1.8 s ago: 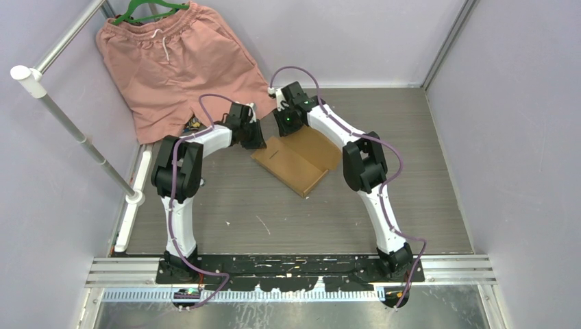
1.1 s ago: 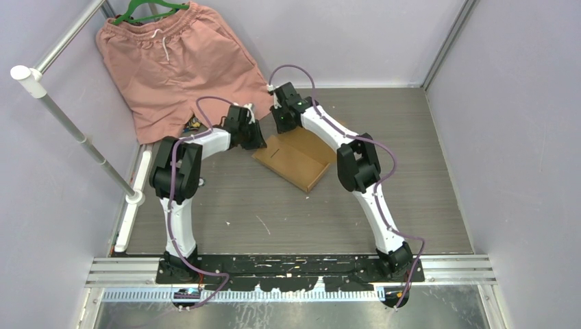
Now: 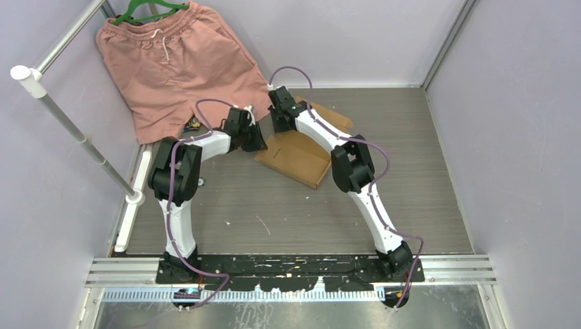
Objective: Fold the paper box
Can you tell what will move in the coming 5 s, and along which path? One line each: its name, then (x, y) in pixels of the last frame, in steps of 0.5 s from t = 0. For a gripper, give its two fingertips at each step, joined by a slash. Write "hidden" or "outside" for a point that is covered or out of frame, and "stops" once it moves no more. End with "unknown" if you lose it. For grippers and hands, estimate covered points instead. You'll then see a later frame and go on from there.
brown cardboard box: (304, 144) (304, 144) (303, 150) (302, 156) (301, 162) (301, 169) (300, 162) (300, 157) (301, 153) (301, 149) (301, 146)
robot's right gripper: (278, 130)/(281, 129) (277, 131)/(280, 130) (278, 135)/(281, 134) (278, 140)/(280, 140) (278, 146)/(280, 145) (280, 157)/(282, 156) (288, 164)/(290, 163) (277, 154)/(285, 148) (259, 166)/(265, 159) (258, 170)/(263, 164) (259, 172)/(263, 167)

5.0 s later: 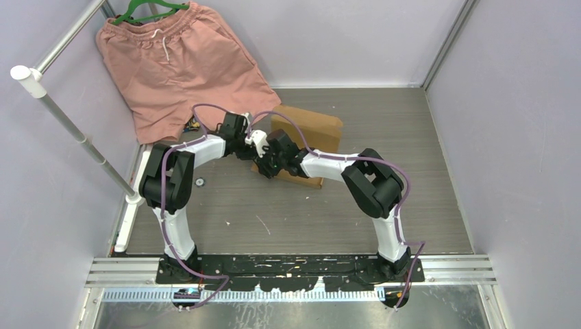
brown cardboard box: (301, 146) (301, 145) (297, 139) (290, 132) (285, 127) stops
robot's left gripper: (257, 157)/(261, 156) (257, 157)/(261, 157) (257, 158)/(261, 157) (257, 159)/(261, 158) (257, 159)/(261, 158) (256, 160)/(260, 159) (253, 156)/(259, 155) (233, 150)/(240, 148) (234, 164)/(240, 161) (236, 169)/(239, 167) (235, 169)/(240, 167)
robot's right gripper: (260, 172)/(263, 167) (262, 171)/(263, 169) (266, 166)/(267, 165) (274, 159)/(276, 158) (271, 161)/(276, 159) (264, 138)/(270, 136) (279, 136)/(284, 135) (305, 140)/(313, 138) (311, 137)/(319, 135) (313, 133)/(320, 131) (314, 133)/(318, 132)

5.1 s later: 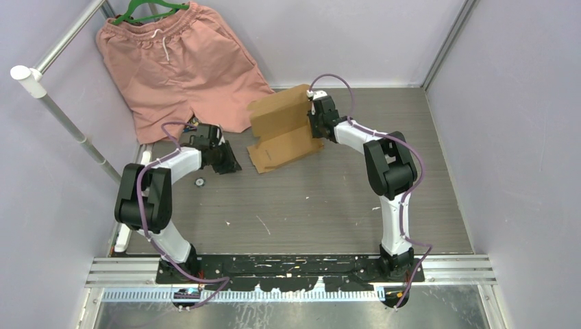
robot's left gripper: (235, 170)/(240, 168) (237, 171)/(241, 169) (241, 169)/(245, 167) (248, 162)/(250, 160) (253, 160)/(253, 159) (258, 159)/(258, 158) stops
robot's right gripper: (314, 132)/(318, 131) (315, 136)/(318, 136) (319, 142)/(321, 142) (322, 147)/(323, 147) (321, 147)/(323, 147) (321, 148)/(322, 147) stops

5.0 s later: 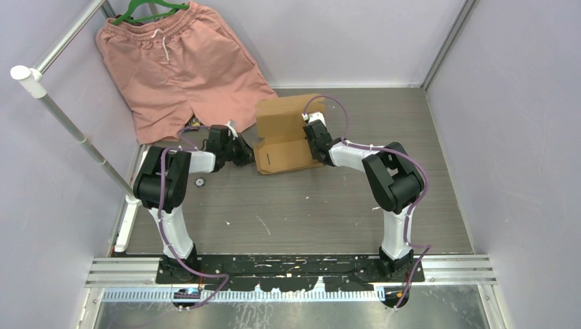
robot's left gripper: (260, 157)/(261, 156) (261, 156)/(261, 156) (261, 158)/(262, 157) (262, 159)/(262, 159) (262, 159)/(263, 158) (266, 157)/(266, 157) (268, 157)/(269, 157) (269, 158)/(270, 158) (270, 152)/(271, 152) stops
robot's right gripper: (319, 152)/(321, 151) (318, 152)/(322, 151) (312, 154)/(326, 150) (304, 146)/(315, 143) (295, 153)/(307, 149) (294, 154)/(306, 151) stops

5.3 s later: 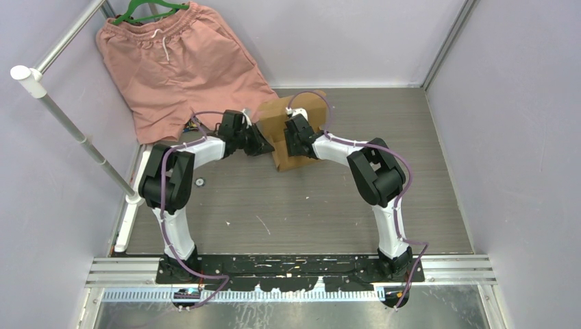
robot's right gripper: (291, 152)/(302, 150) (291, 152)/(302, 150) (291, 152)/(302, 150) (291, 152)/(302, 150) (291, 152)/(302, 150) (290, 152)/(302, 150) (290, 152)/(301, 149) (290, 151)/(301, 149) (289, 151)/(300, 149) (281, 152)/(291, 152) (276, 154)/(286, 154)

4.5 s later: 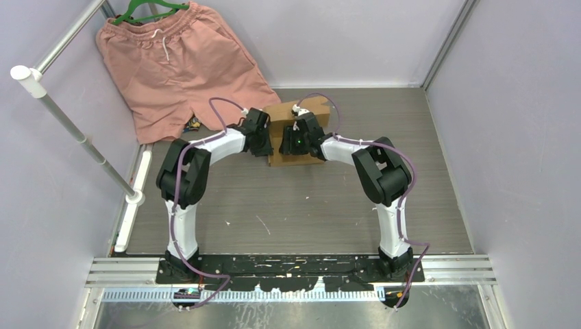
brown cardboard box: (297, 132) (296, 133) (294, 134) (293, 135) (292, 136) (289, 136) (287, 135) (284, 135) (283, 135) (281, 135) (278, 135)
robot's left gripper: (268, 154)/(272, 154) (267, 155)/(271, 154) (267, 154)/(269, 153) (265, 153)/(266, 153) (264, 155)/(266, 155) (265, 155)/(268, 155) (263, 156)/(266, 156) (257, 157)/(264, 157) (254, 155)/(262, 156) (250, 154)/(259, 153) (247, 150)/(255, 149)
robot's right gripper: (280, 153)/(290, 152) (276, 154)/(286, 154) (277, 155)/(286, 155) (278, 155)/(288, 155) (287, 143)/(298, 146) (292, 132)/(302, 137) (285, 137)/(296, 140) (280, 151)/(291, 151) (278, 151)/(288, 151) stops

